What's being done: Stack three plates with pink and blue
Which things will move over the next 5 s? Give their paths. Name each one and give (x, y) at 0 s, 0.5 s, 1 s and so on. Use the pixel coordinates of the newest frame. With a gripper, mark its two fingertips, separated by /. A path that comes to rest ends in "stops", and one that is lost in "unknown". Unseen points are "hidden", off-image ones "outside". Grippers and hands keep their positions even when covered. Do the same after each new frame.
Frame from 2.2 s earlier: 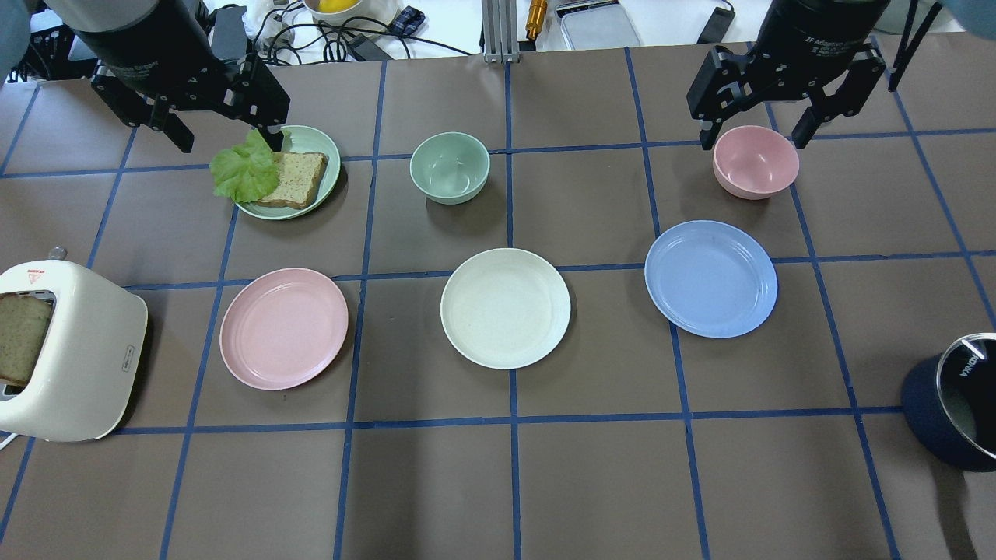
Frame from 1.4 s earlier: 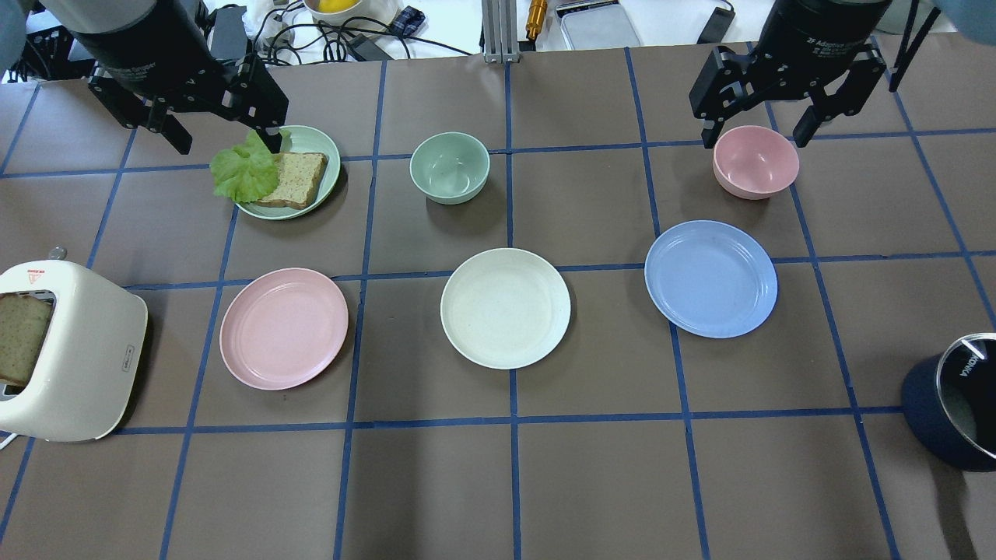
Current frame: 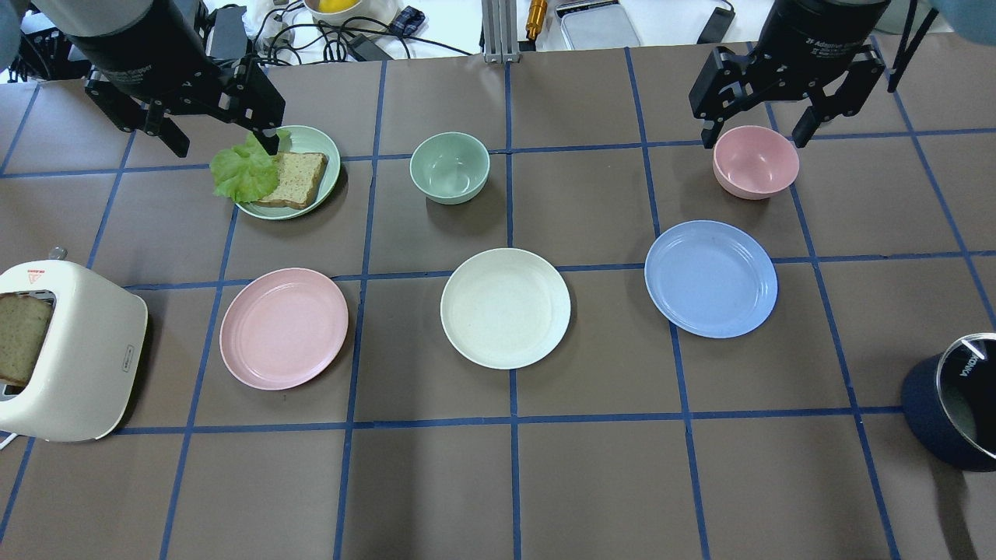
pink plate: (283, 328) (283, 328) (283, 328) (283, 328) (283, 328) (281, 323) (300, 309) (354, 289) (407, 269) (462, 263) (484, 279)
robot's left gripper: (189, 151)/(272, 148) (203, 171)/(283, 168) (262, 252)/(328, 250) (302, 306)/(358, 305) (321, 321)/(366, 320) (343, 320)/(349, 320) (348, 304)/(354, 303) (382, 275)/(384, 275) (455, 242)/(457, 242) (521, 244)/(524, 244) (558, 272)/(561, 272)
robot's right gripper: (709, 143)/(792, 142) (731, 142)/(813, 138) (790, 159)/(866, 150) (815, 195)/(884, 185) (808, 237)/(871, 228) (795, 256)/(854, 248) (780, 268)/(828, 265) (773, 280)/(807, 280) (761, 278)/(792, 282) (759, 279)/(785, 282) (759, 279)/(781, 283)

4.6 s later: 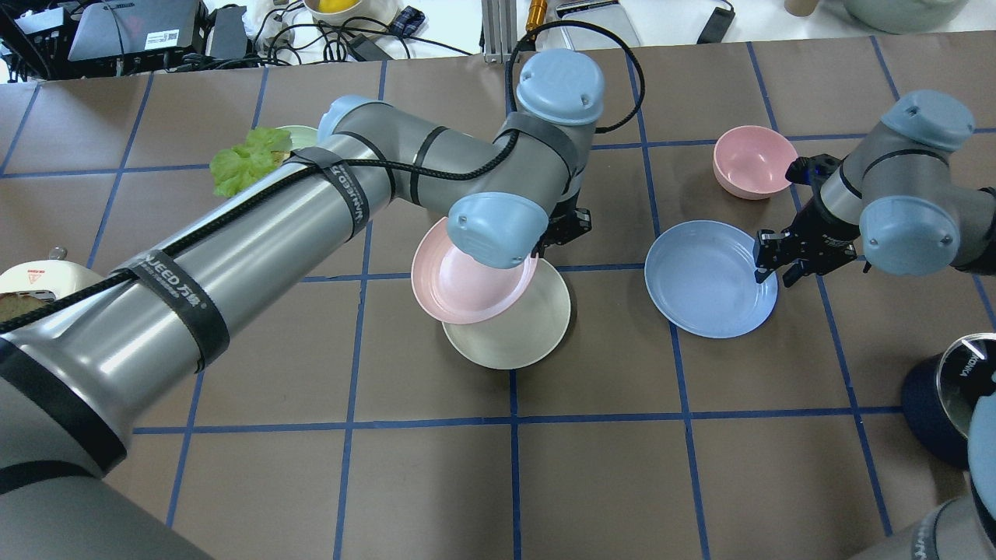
pink plate: (475, 268) (487, 282) (500, 297) (505, 304) stops
blue plate: (711, 278) (709, 277) (707, 276) (705, 261) (703, 230) (659, 204) (608, 227) (556, 251) (525, 268) (519, 275) (513, 282)
robot's left gripper: (533, 251)/(536, 251) (560, 276)/(563, 276) (558, 284)/(563, 284) (529, 263)/(574, 263) (466, 193)/(529, 187) (379, 142)/(448, 126) (290, 134)/(367, 113) (248, 146)/(328, 124) (239, 150)/(320, 126) stops
robot's right gripper: (759, 278)/(784, 282) (759, 280)/(779, 283) (764, 281)/(767, 281) (765, 263)/(767, 263) (768, 226)/(771, 226) (727, 201)/(729, 202) (647, 210)/(650, 211) (601, 242)/(604, 242) (584, 272)/(587, 273) (574, 278)/(577, 278) (574, 285)/(577, 286)

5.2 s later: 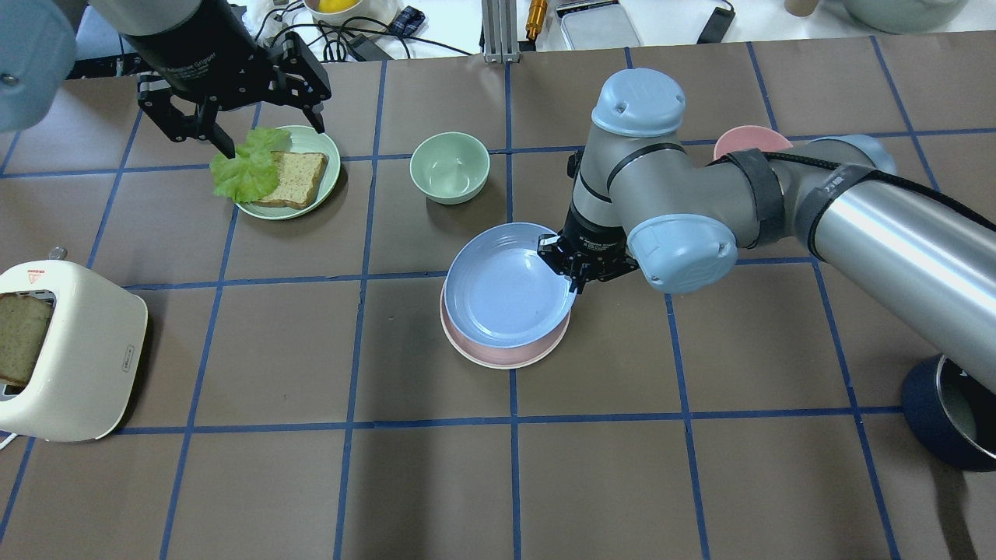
robot's right gripper: (574, 288)/(577, 288) (568, 292)/(570, 293) (567, 295)/(570, 296) (567, 300)/(570, 301) (564, 301)/(567, 302) (563, 303)/(566, 304) (563, 302)/(565, 302) (554, 297)/(577, 301) (549, 260)/(608, 269) (590, 232)/(654, 234) (643, 226)/(714, 221)

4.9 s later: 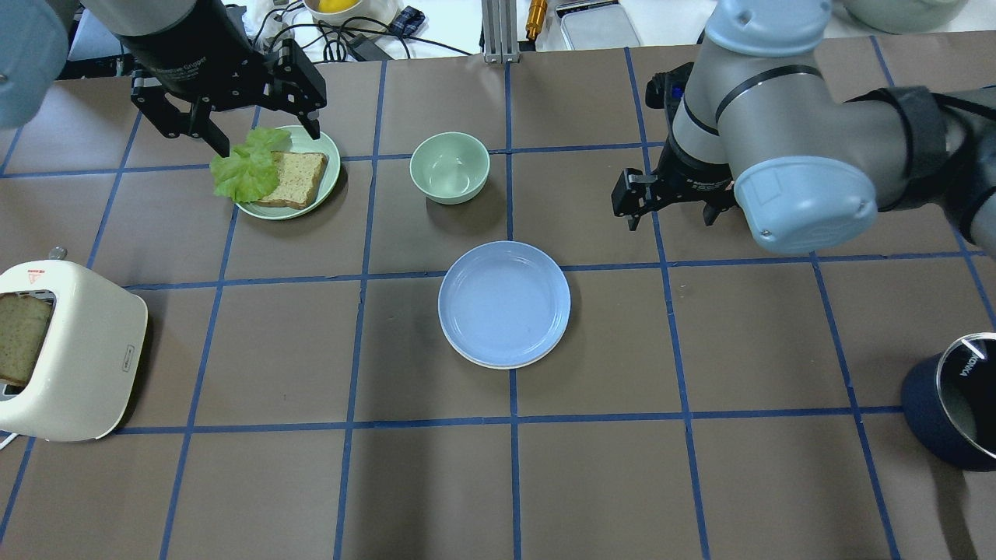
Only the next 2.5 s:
robot's right gripper: (634, 225)/(703, 221) (660, 232)/(737, 225) (679, 227)/(766, 217) (686, 214)/(776, 203) (680, 212)/(770, 202) (679, 206)/(767, 198)

